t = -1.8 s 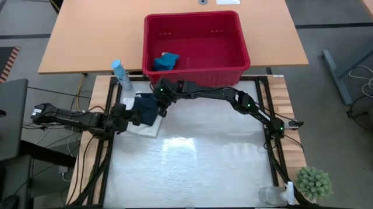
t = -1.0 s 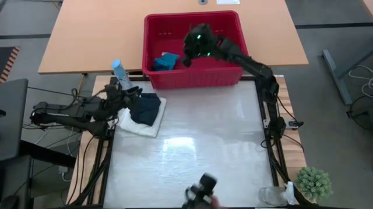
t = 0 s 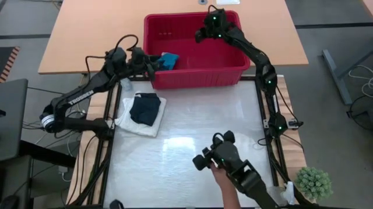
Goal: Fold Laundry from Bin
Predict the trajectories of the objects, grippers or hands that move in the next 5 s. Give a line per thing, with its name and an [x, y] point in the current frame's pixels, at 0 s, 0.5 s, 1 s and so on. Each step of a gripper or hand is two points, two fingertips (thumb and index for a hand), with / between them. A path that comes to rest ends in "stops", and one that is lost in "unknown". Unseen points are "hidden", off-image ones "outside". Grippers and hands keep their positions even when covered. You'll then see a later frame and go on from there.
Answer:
blue cloth: [166, 62] [166, 62] [166, 62] [166, 62] [166, 62] [166, 63] [165, 63] [165, 63] [165, 64] [165, 66] [180, 55]
hand on the right: [211, 166]/[218, 161] [214, 171]/[221, 164] [217, 171]/[224, 165] [220, 171]/[226, 165] [221, 182]/[227, 175] [216, 189]/[221, 181] [207, 178]/[214, 171] [194, 175]/[202, 169] [188, 184]/[195, 177] [186, 184]/[191, 178] [198, 182]/[206, 172]
robot's left gripper: [160, 56]/[163, 59] [164, 52]/[168, 56] [163, 50]/[167, 53] [168, 53]/[171, 54] [172, 58]/[175, 60] [172, 56]/[175, 57] [172, 45]/[174, 46] [170, 41]/[173, 42] [170, 48]/[174, 50] [173, 54]/[176, 56] [175, 51]/[177, 53]
robot's right gripper: [198, 32]/[200, 31] [200, 43]/[203, 42] [197, 44]/[199, 43] [199, 36]/[201, 34] [203, 57]/[205, 55] [197, 63]/[199, 61] [195, 30]/[197, 27] [176, 55]/[179, 51] [168, 69]/[170, 62] [171, 75]/[172, 71] [181, 44]/[181, 44]

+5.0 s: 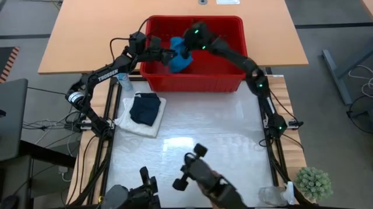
blue cloth: [180, 55] [186, 44] [197, 91] [208, 139] [202, 160] [199, 164] [198, 164] [197, 164] [194, 163] [194, 162] [198, 159]
robot's left gripper: [175, 51]/[177, 53] [167, 40]/[168, 43] [153, 47]/[152, 53] [150, 83]/[146, 89] [165, 120]/[164, 127] [179, 145]/[179, 152] [195, 154]/[196, 161] [197, 158]/[197, 165] [197, 158]/[197, 165] [186, 144]/[186, 151] [164, 126]/[163, 133]
robot's right gripper: [181, 44]/[181, 44] [190, 19]/[191, 19] [197, 70]/[197, 69] [215, 125]/[215, 124] [200, 162]/[200, 159] [206, 171]/[206, 162] [211, 156]/[217, 151] [209, 156]/[217, 154] [206, 151]/[206, 151] [211, 147]/[212, 147] [180, 143]/[182, 141]

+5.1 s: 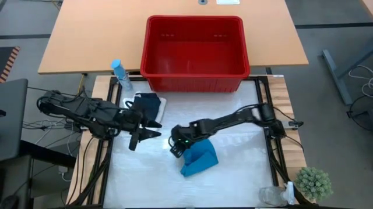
blue cloth: [199, 158] [195, 159] [188, 158] [188, 158] [188, 158] stops
robot's left gripper: [162, 125]/[161, 132] [159, 126]/[160, 133] [170, 137]/[170, 143] [181, 144]/[181, 151] [186, 150]/[186, 156] [183, 144]/[185, 149] [183, 143]/[185, 148] [183, 144]/[185, 149] [183, 144]/[184, 149] stops
robot's right gripper: [176, 150]/[179, 146] [168, 160]/[172, 153] [195, 171]/[199, 164] [199, 168]/[205, 163] [212, 175]/[218, 170] [193, 175]/[198, 169] [191, 173]/[196, 167] [188, 170]/[192, 166] [192, 173]/[192, 173] [209, 181]/[209, 180] [217, 178]/[219, 177]

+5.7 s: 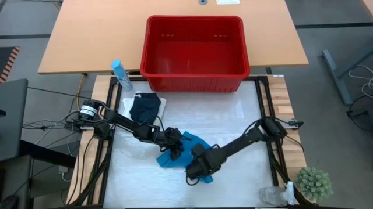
blue cloth: [188, 156] [188, 156] [188, 156] [188, 157] [191, 158] [192, 160] [190, 157] [189, 149] [185, 139] stops
robot's left gripper: [180, 146]/[182, 151] [180, 146]/[182, 151] [180, 146]/[182, 151] [180, 145]/[182, 149] [180, 145]/[182, 149] [180, 145]/[182, 149] [180, 146]/[182, 150] [179, 138]/[183, 141] [173, 130]/[178, 132] stops
robot's right gripper: [198, 160]/[206, 154] [200, 159]/[207, 154] [203, 161]/[208, 156] [207, 164]/[207, 164] [215, 173]/[217, 172] [222, 178]/[227, 176] [211, 163]/[212, 163] [214, 158]/[215, 158] [205, 151]/[207, 150] [188, 150]/[195, 143] [185, 153]/[192, 146]

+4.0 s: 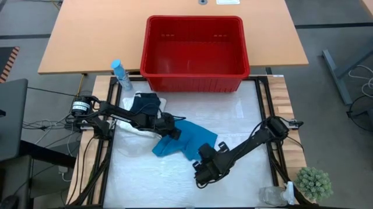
robot's right gripper: [205, 151]/[207, 150] [188, 150]/[195, 143] [185, 153]/[192, 146] [188, 156]/[191, 152] [194, 157]/[195, 157] [206, 157]/[207, 157] [214, 156]/[214, 156] [219, 160]/[221, 159] [209, 155]/[217, 150] [190, 145]/[191, 136] [195, 142]/[194, 134]

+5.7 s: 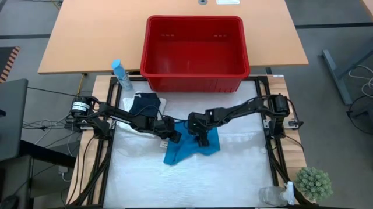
blue cloth: [191, 139] [191, 139] [192, 139] [194, 135] [193, 128] [190, 124] [188, 125] [183, 126] [181, 126] stops
robot's left gripper: [174, 135]/[178, 137] [174, 135]/[179, 137] [174, 135]/[178, 137] [174, 135]/[178, 137] [174, 136]/[178, 139] [174, 138]/[178, 140] [174, 141]/[178, 144] [173, 146]/[177, 149] [175, 145]/[179, 147] [174, 141]/[178, 143] [173, 133]/[173, 133]
robot's right gripper: [194, 140]/[193, 133] [194, 138]/[193, 135] [196, 136]/[196, 136] [205, 122]/[205, 122] [208, 110]/[208, 110] [199, 106]/[199, 106] [193, 111]/[193, 111] [186, 105]/[186, 105] [184, 108]/[184, 108] [188, 110]/[188, 110] [189, 110]/[189, 110]

